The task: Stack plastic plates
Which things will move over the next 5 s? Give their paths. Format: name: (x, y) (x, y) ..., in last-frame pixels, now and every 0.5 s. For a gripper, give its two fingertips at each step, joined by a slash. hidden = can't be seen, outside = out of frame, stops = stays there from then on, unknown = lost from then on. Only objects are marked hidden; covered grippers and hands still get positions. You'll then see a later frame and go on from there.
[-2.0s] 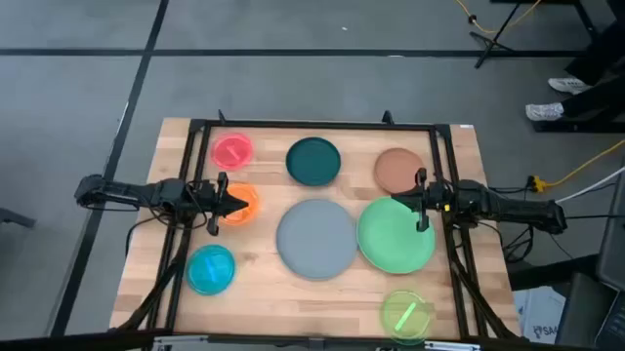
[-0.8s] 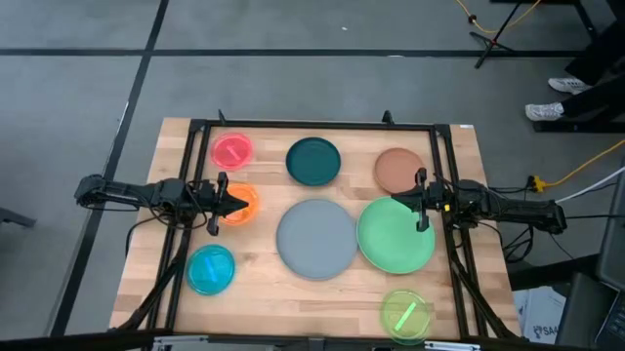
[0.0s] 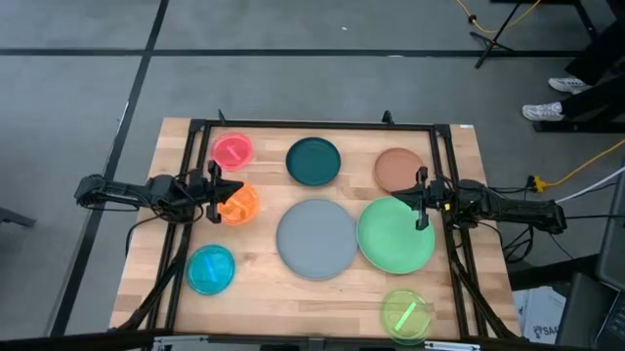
large green plate: (395, 235) (395, 235) (395, 235) (395, 235) (395, 235) (395, 235) (391, 238) (384, 238) (368, 236) (346, 235) (323, 234)
robot's left gripper: (243, 183)/(243, 183) (240, 165)/(240, 165) (251, 171)/(251, 171) stops
robot's right gripper: (392, 194)/(392, 194) (388, 181)/(388, 181) (377, 190)/(379, 183) (385, 198)/(389, 184) (388, 204)/(390, 191) (385, 206)/(385, 196) (385, 207)/(385, 204) (387, 205)/(387, 205) (370, 199)/(370, 199) (346, 188)/(346, 188) (328, 200)/(328, 200)

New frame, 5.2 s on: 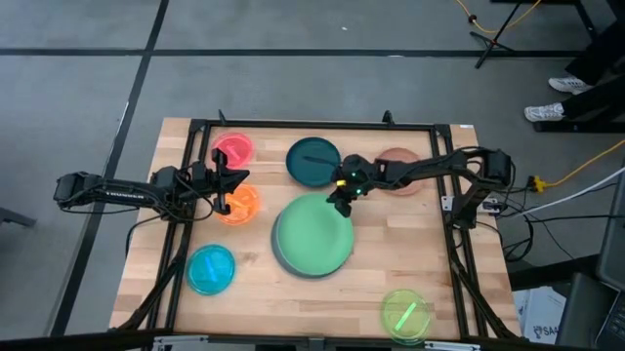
robot's right gripper: (327, 201)/(327, 201) (327, 203)/(327, 202) (326, 205)/(326, 204) (325, 207)/(326, 198) (360, 203)/(362, 192) (378, 218)/(380, 207) (351, 196)/(353, 185) (333, 188)/(333, 178) (327, 191)/(325, 181) (326, 186)/(326, 179) (326, 182)/(326, 181)

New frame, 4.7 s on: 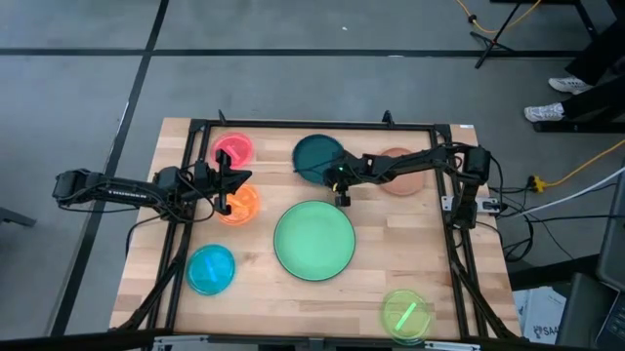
dark teal plate: (319, 159) (325, 156) (314, 190) (311, 224) (311, 230) (311, 235) stops
robot's right gripper: (326, 184)/(326, 182) (326, 182)/(326, 182) (324, 217)/(324, 217) (327, 250)/(327, 250) (324, 258)/(324, 257) (325, 260)/(325, 260) (330, 258)/(326, 248) (357, 233)/(354, 223) (374, 194)/(376, 185) (380, 185)/(384, 179) (378, 186)/(382, 179)

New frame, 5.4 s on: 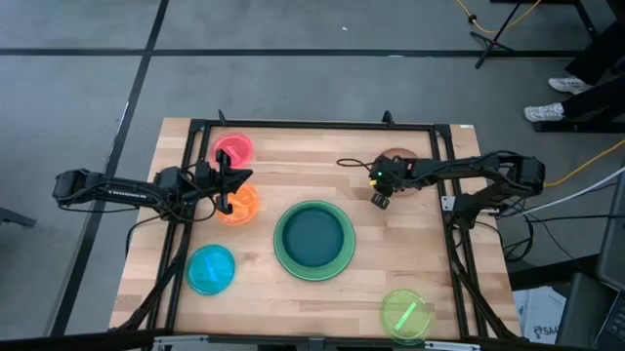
pinkish brown plate: (399, 171) (379, 170) (356, 173) (333, 204) (315, 233) (316, 230) stops
robot's left gripper: (252, 171)/(252, 171) (252, 171)/(252, 171) (252, 171)/(252, 171) (252, 171)/(252, 171) (253, 174)/(253, 174) (253, 178)/(253, 178) (253, 178)/(253, 178) (268, 186)/(268, 186) (279, 188)/(279, 188) stops
robot's right gripper: (378, 186)/(380, 182) (377, 184)/(377, 184) (356, 197)/(356, 197) (336, 230)/(336, 230) (333, 258)/(333, 258) (329, 251)/(329, 250) (329, 257)/(327, 250) (343, 266)/(340, 256) (378, 288)/(376, 278) (388, 285)/(386, 275) (403, 285)/(402, 276)

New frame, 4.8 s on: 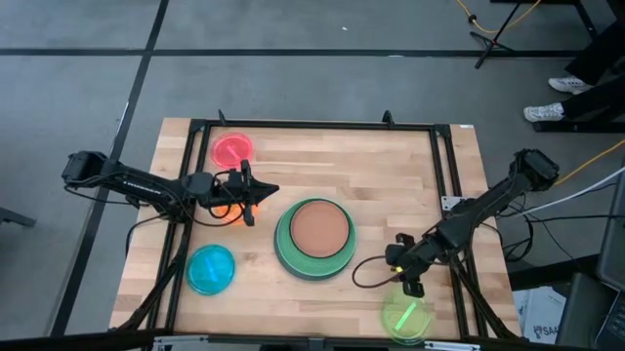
translucent lime plate: (406, 317) (406, 317) (406, 317) (406, 316) (402, 312) (379, 294) (349, 253) (325, 220) (323, 224) (321, 229) (320, 231)
robot's right gripper: (394, 281)/(393, 272) (409, 288)/(409, 279) (406, 292)/(405, 283) (405, 292)/(405, 287) (402, 287)/(402, 287) (383, 272)/(383, 272) (354, 231)/(354, 231) (344, 199)/(344, 199) (339, 205)/(339, 204) (333, 211)/(333, 211) (336, 217)/(337, 210)

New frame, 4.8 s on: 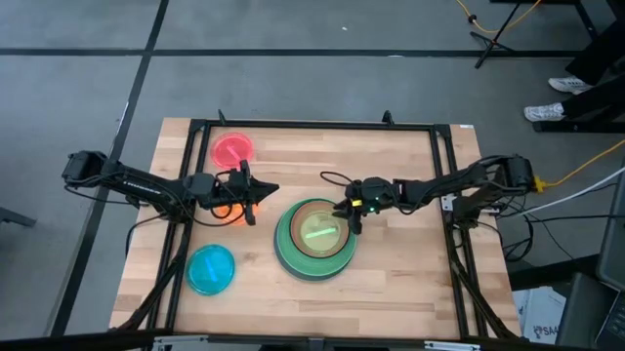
translucent orange plate: (236, 204) (236, 204) (236, 204) (236, 204) (236, 204) (236, 204) (236, 204) (239, 199) (242, 199) (263, 208) (288, 219)
robot's left gripper: (279, 187)/(279, 187) (286, 201)/(286, 201) (283, 223)/(283, 223) (262, 221)/(264, 228) (249, 221)/(251, 229) (247, 219)/(250, 226) (247, 214)/(249, 221) (247, 218)/(248, 219) (248, 217)/(248, 217) (268, 220)/(268, 220) (293, 238)/(293, 238)
robot's right gripper: (332, 214)/(334, 209) (347, 230)/(346, 222) (357, 263)/(354, 255) (362, 273)/(359, 264) (361, 267)/(358, 258) stops

